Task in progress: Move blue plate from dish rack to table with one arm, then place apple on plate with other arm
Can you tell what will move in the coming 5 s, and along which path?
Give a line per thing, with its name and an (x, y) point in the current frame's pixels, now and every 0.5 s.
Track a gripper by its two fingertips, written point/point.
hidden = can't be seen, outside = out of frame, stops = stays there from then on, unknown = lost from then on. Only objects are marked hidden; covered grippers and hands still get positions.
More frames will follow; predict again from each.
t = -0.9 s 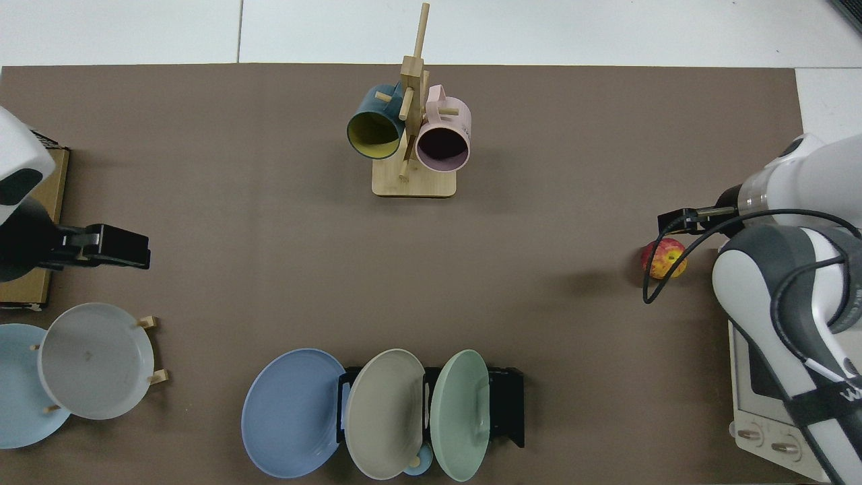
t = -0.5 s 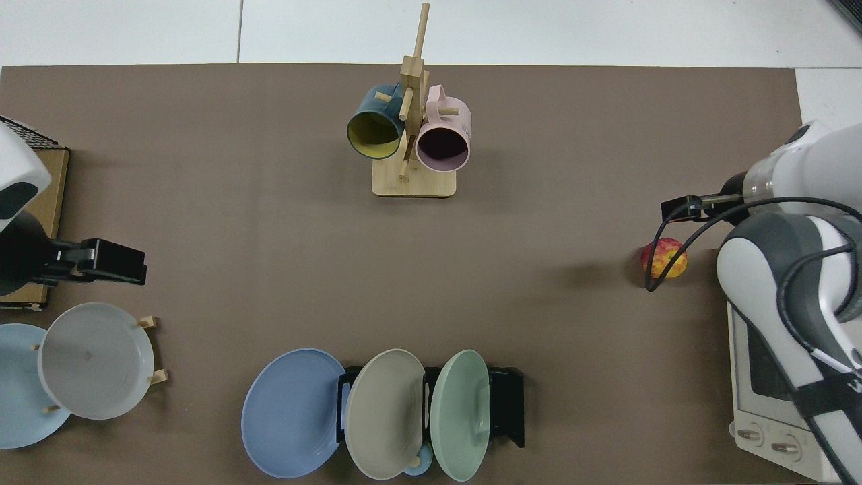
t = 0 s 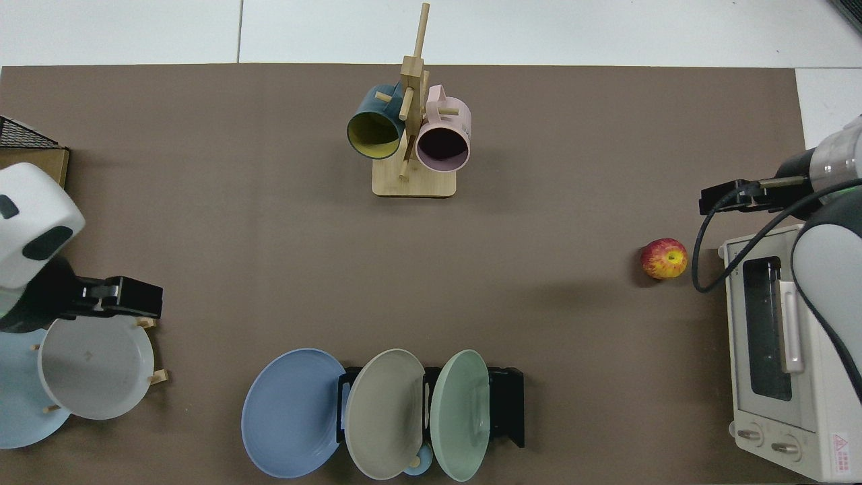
blue plate: (294, 412) (294, 412) (294, 412) (294, 412) (292, 413) (262, 374) (299, 309) (344, 275) (372, 270) stops
red-yellow apple: (664, 259) (664, 259) (664, 259) (664, 259) (664, 259) (664, 259) (664, 259) (664, 259) (686, 242) (695, 227) (592, 237)
robot's left gripper: (155, 311)/(75, 313) (271, 369)/(209, 368) (285, 402)/(227, 402) (282, 404)/(244, 404) (268, 403)/(259, 402) (226, 363)/(217, 362) (252, 280)/(245, 281) (313, 265)/(307, 265) (340, 256)/(323, 255) (327, 251)/(285, 248) (213, 254)/(147, 242)
robot's right gripper: (770, 206)/(706, 208) (774, 202)/(709, 204) (773, 203)/(709, 205) (778, 205)/(713, 206) (767, 213)/(705, 214) (723, 240)/(670, 241) (696, 254)/(647, 255) (677, 262)/(641, 262) (692, 249)/(654, 250) (725, 228)/(680, 230) (608, 242)/(562, 241)

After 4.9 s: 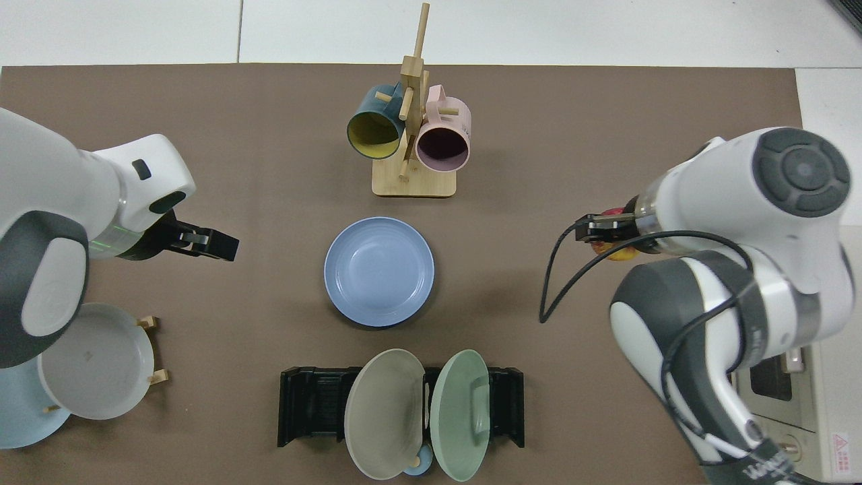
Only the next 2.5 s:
red-yellow apple: (617, 234) (494, 246) hidden hidden (374, 276) (374, 276)
robot's left gripper: (230, 254)/(168, 242) (153, 251)/(77, 241) (136, 251)/(56, 242) (120, 262)/(38, 254) (113, 272)/(29, 264) (113, 272)/(29, 264)
robot's right gripper: (636, 238)/(590, 237) (512, 252)/(469, 245) (424, 261)/(386, 253) (396, 281)/(359, 273) (416, 254)/(364, 241) (562, 185)/(503, 181)

